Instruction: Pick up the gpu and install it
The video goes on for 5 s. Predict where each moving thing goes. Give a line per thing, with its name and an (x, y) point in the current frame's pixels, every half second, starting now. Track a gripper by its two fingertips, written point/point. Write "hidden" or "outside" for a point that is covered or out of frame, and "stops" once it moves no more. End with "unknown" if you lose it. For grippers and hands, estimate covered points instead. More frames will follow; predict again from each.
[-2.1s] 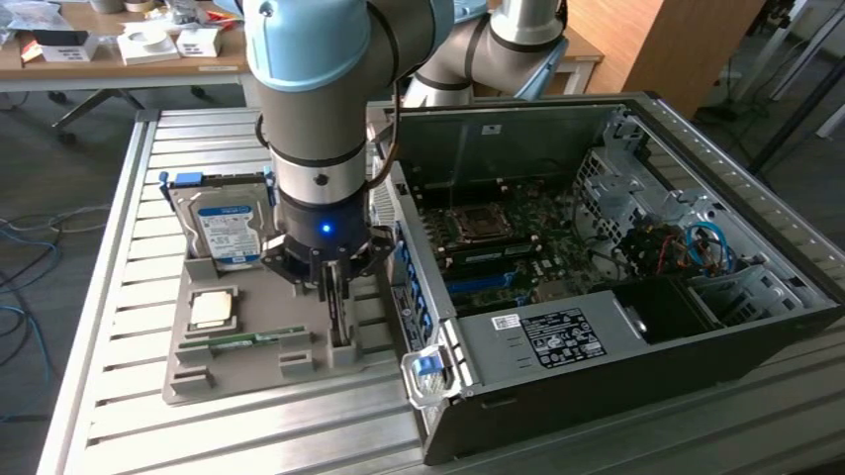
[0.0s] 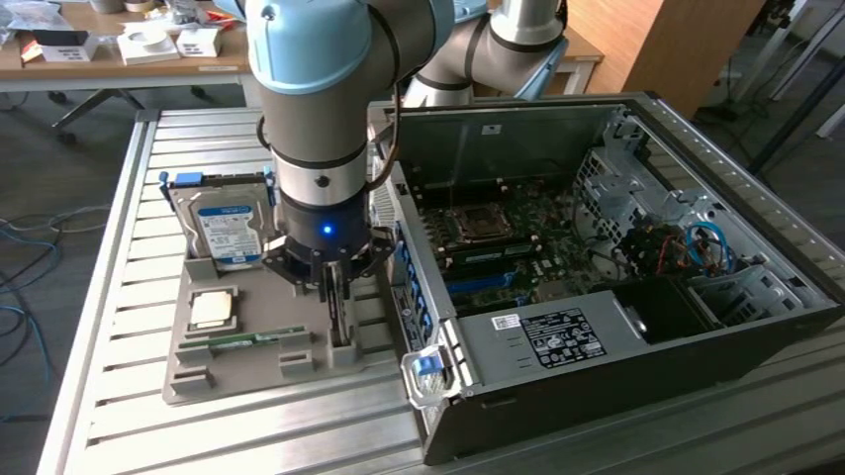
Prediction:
gripper: (344, 294)/(324, 296) (344, 294)/(324, 296) (344, 294)/(324, 296) (341, 295)/(327, 296) (341, 295)/(327, 296) (341, 295)/(327, 296) (341, 294)/(327, 296) (341, 294)/(327, 296) (341, 293)/(327, 295) (341, 287)/(326, 289) (340, 278)/(325, 279)

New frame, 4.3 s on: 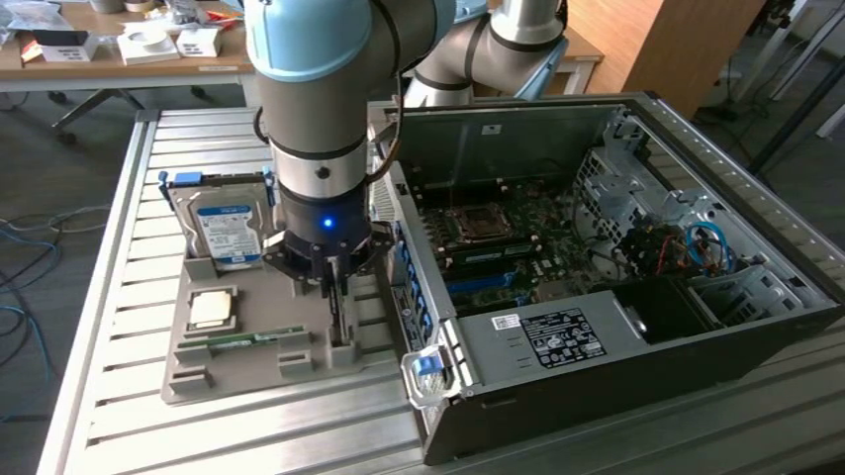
graphics card: (335, 292) (335, 284) (334, 276) (333, 263) (332, 251) (331, 235) (330, 219) (329, 203) (327, 186) (326, 164) (328, 155)
gripper: (341, 290)/(327, 292) (340, 282)/(326, 284) (340, 271)/(325, 272) (339, 258)/(324, 260) (339, 244)/(323, 245) (338, 228)/(321, 230) (337, 212)/(320, 213) (336, 192)/(318, 194) (335, 169)/(316, 171) (334, 152)/(315, 153) (334, 146)/(314, 147)

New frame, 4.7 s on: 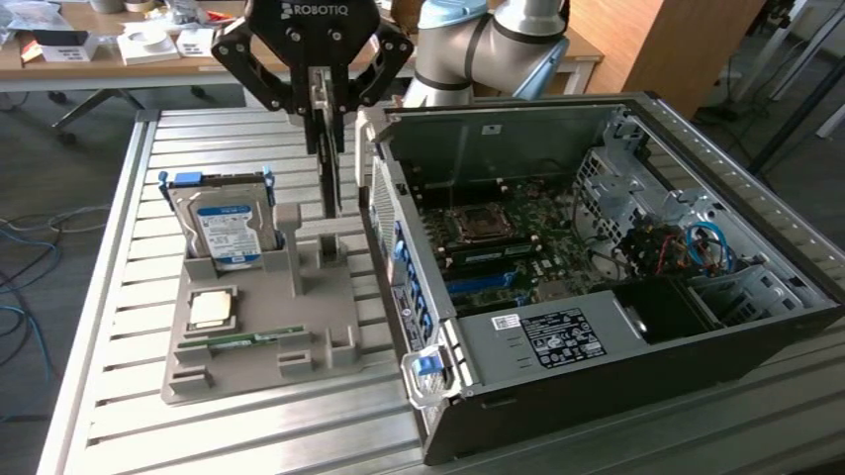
graphics card: (326, 156) (329, 155) (340, 154) (358, 153) (379, 152) (401, 151) (425, 149) (447, 147) (465, 146) (483, 145) (501, 143)
gripper: (334, 147)/(314, 148) (334, 146)/(314, 147) (344, 145)/(325, 146) (362, 144)/(343, 145) (382, 142)/(363, 143) (406, 140)/(388, 141) (430, 138)/(412, 139) (452, 137)/(435, 138) (473, 135)/(457, 136) (493, 133)/(476, 134) (511, 132)/(495, 133)

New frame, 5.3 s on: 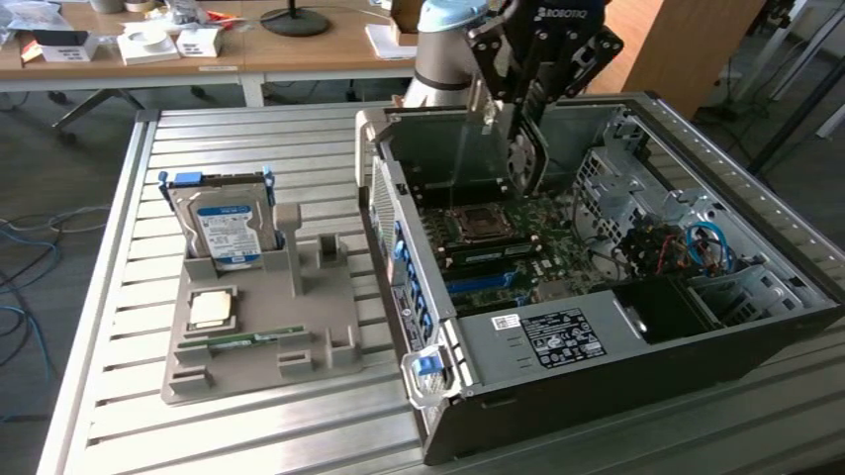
graphics card: (512, 142) (528, 142) (541, 141) (552, 140) (555, 139) (559, 139) stops
gripper: (521, 131)/(506, 132) (538, 130)/(523, 131) (554, 129)/(538, 129) (564, 128)/(549, 129) (573, 127)/(559, 128) stops

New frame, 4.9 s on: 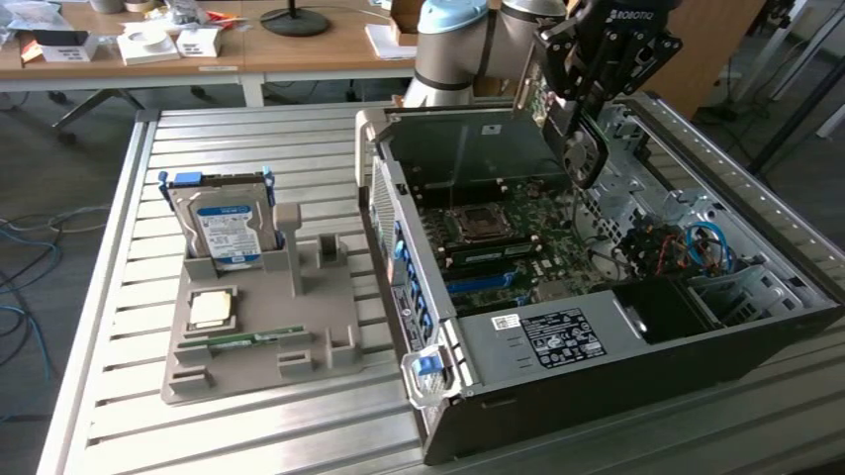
graphics card: (564, 139) (564, 139) (564, 139) (563, 138) (561, 136) (559, 134) (556, 133) (553, 133) (550, 133) stops

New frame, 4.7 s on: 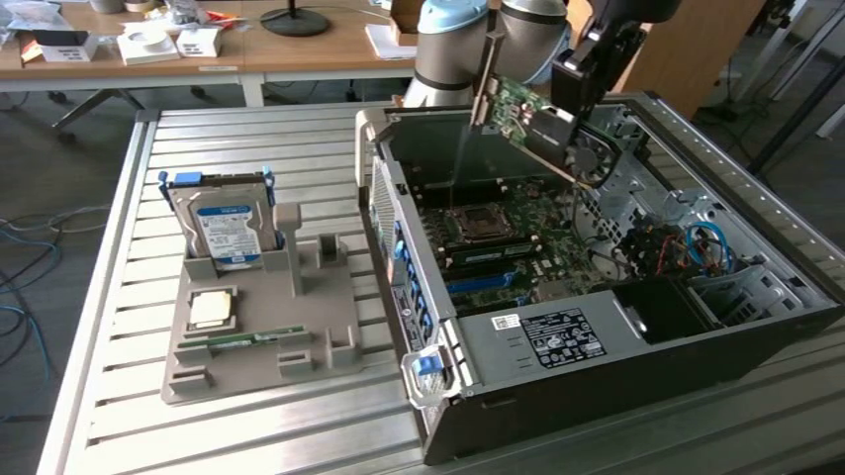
graphics card: (545, 133) (542, 135) (539, 137) (537, 140) (535, 142) (533, 145) (531, 149) (530, 153) (529, 156) stops
gripper: (568, 131)/(560, 137) (566, 133)/(559, 139) (564, 134)/(559, 141) (562, 136)/(558, 144) (560, 138)/(558, 147) (558, 140)/(557, 149) (557, 143)/(557, 152) (555, 145)/(557, 155) stops

